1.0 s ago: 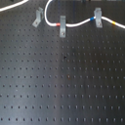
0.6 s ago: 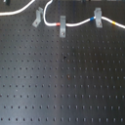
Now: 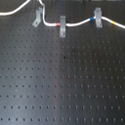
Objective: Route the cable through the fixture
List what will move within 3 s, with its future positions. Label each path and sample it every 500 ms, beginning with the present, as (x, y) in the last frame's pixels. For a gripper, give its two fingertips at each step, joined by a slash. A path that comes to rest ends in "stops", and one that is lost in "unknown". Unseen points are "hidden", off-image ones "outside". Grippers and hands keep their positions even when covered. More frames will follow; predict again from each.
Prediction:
white cable with colored bands: (55, 25) (56, 25) (54, 25) (54, 25) (55, 26) (56, 27) (57, 28)
robot gripper: outside outside outside (34, 2)/(37, 0) (33, 5)/(36, 3) (33, 10)/(35, 8) (32, 15)/(35, 12)

